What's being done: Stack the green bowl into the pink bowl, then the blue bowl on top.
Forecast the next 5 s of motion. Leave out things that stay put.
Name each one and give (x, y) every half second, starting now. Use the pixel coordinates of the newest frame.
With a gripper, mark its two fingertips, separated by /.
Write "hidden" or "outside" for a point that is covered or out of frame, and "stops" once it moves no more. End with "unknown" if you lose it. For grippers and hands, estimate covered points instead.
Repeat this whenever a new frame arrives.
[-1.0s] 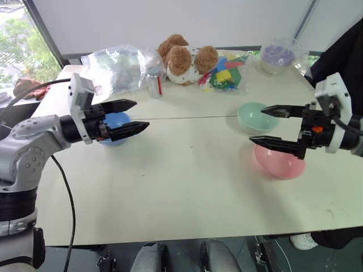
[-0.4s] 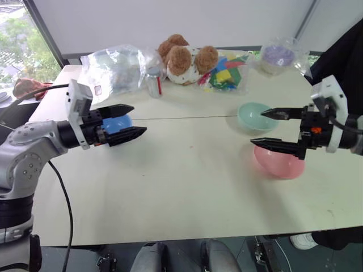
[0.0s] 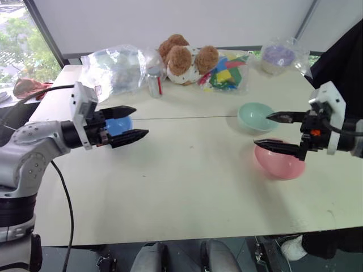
pink bowl: (279, 159) (279, 159) (277, 157) (213, 144) (193, 148) (191, 150) (188, 150) (186, 150) (188, 150) (190, 151) (191, 151)
green bowl: (258, 118) (258, 118) (258, 118) (258, 118) (258, 118) (258, 118) (254, 117) (256, 111) (231, 122) (202, 140) (191, 147)
left gripper: (137, 110)/(149, 131) (147, 114)/(155, 138) (146, 114)/(154, 138) (140, 109)/(149, 133) (130, 110)/(142, 135) (129, 105)/(142, 130) (133, 106)/(143, 131) (133, 105)/(145, 130) (127, 104)/(141, 128) (121, 102)/(136, 125) (99, 113)/(115, 135)
right gripper: (265, 117)/(253, 142) (276, 160)/(265, 182) (270, 169)/(264, 175) (215, 160)/(212, 167) (188, 159)/(196, 176) (220, 107)/(222, 135) (248, 120)/(243, 139) (247, 125)/(246, 128) (224, 122)/(226, 135) (197, 121)/(205, 147) (201, 101)/(201, 133)

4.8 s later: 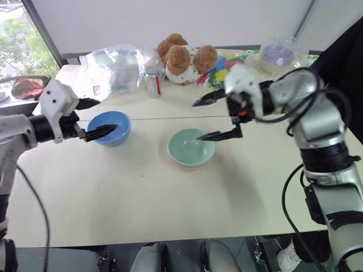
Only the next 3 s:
blue bowl: (111, 128) (111, 128) (106, 127) (161, 126) (194, 134) (195, 147) (193, 147)
left gripper: (100, 102)/(119, 125) (98, 129)/(109, 150) (113, 140)/(117, 142) (158, 135)/(162, 144) (191, 138)/(188, 156) (180, 132)/(172, 157) (150, 110)/(147, 138)
right gripper: (192, 106)/(196, 139) (214, 94)/(209, 125) (237, 98)/(226, 128) (257, 111)/(245, 139) (272, 120)/(258, 147) (270, 121)/(257, 149) (264, 122)/(253, 150)

